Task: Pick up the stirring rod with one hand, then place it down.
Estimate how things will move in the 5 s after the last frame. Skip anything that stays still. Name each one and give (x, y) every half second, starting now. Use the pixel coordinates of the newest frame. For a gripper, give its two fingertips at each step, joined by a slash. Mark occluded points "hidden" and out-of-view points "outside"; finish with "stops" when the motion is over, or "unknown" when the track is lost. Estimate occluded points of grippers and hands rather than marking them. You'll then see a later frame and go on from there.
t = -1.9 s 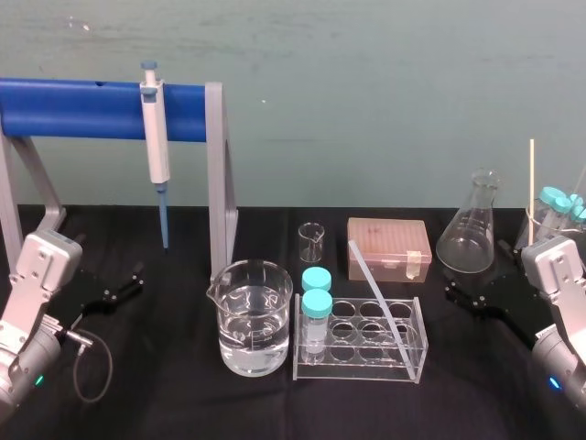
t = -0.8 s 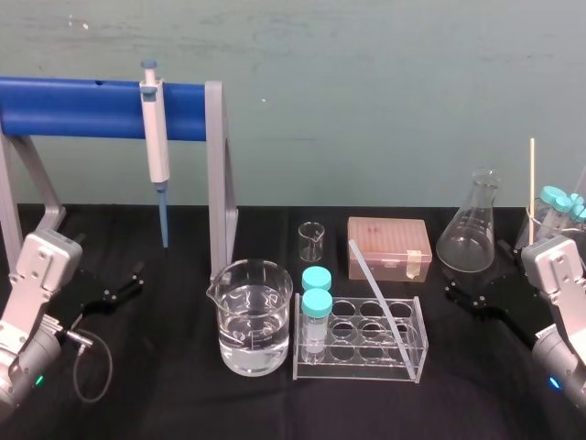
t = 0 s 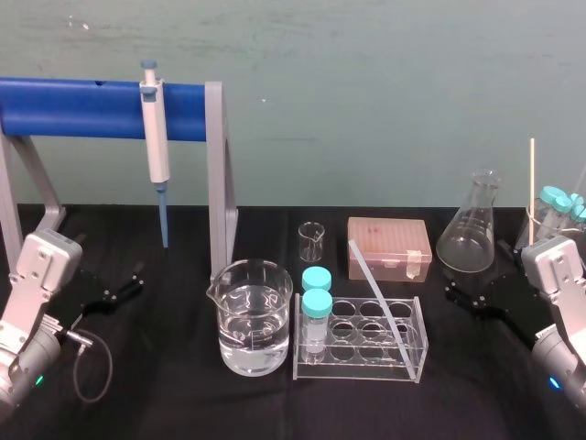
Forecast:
translucent white stirring rod: (383, 310) (383, 310) (383, 310) (383, 310) (383, 310) (383, 310) (383, 310) (383, 310) (383, 309) (385, 297) (390, 272)
robot's right gripper: (443, 270)/(493, 244) (443, 264)/(493, 239) (440, 262)/(483, 235) (383, 293)/(418, 259) (346, 304)/(381, 269) (335, 292)/(373, 261) (335, 291)/(372, 261) (342, 284)/(364, 267) (354, 278)/(359, 274) (355, 272)/(359, 269) (369, 234)/(373, 230)

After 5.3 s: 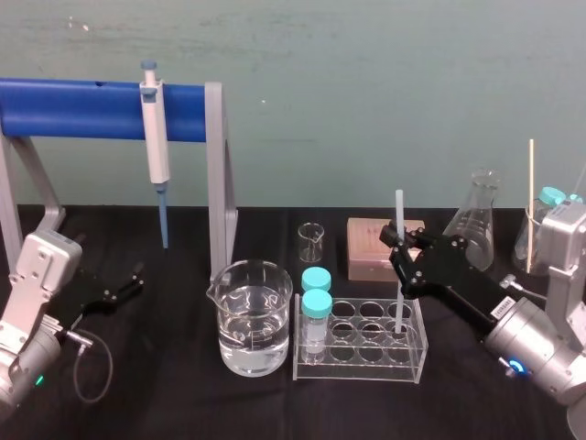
translucent white stirring rod: (399, 261) (414, 200) (419, 174) (418, 171) (417, 169) (416, 170) (415, 172) (413, 175) (413, 178) (417, 193) (428, 239)
robot's right gripper: (381, 228)/(385, 225) (401, 160)/(406, 157) (404, 131)/(409, 128) (403, 131)/(408, 129) (401, 134)/(406, 131) (399, 135)/(403, 132) (398, 137)/(403, 134) (396, 140)/(401, 137) (397, 143)/(401, 140) (399, 152)/(403, 149) (413, 210)/(416, 206)

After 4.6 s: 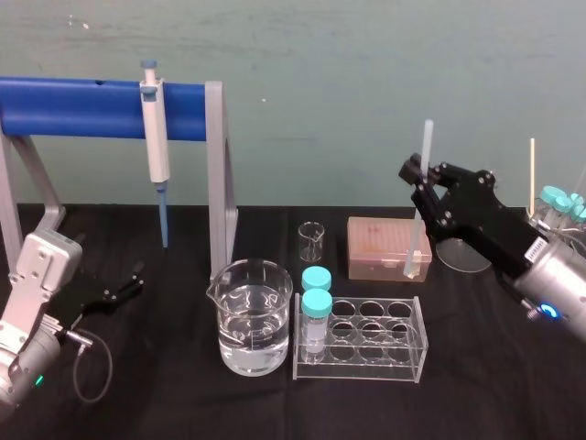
translucent white stirring rod: (418, 197) (430, 249) (418, 260) (406, 271) (400, 291) (399, 298) (396, 300) (409, 298) (418, 299) (424, 304) (430, 309)
robot's right gripper: (401, 163)/(405, 160) (413, 216)/(416, 213) (398, 232)/(401, 228) (389, 241)/(393, 237) (382, 261)/(385, 257) (380, 271)/(383, 268) (375, 272)/(385, 262) (365, 279)/(391, 253) (362, 284)/(396, 250) (377, 284)/(413, 252) (408, 295)/(447, 268)

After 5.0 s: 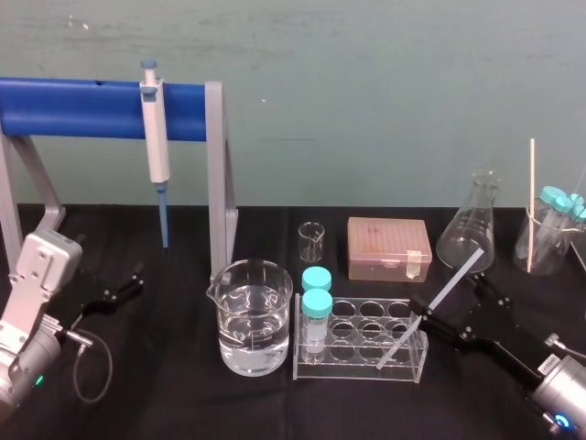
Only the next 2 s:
robot's right gripper: (408, 295)/(447, 268) (445, 317)/(487, 295) (493, 268)/(543, 255) (485, 261)/(536, 250) (486, 261)/(536, 250)

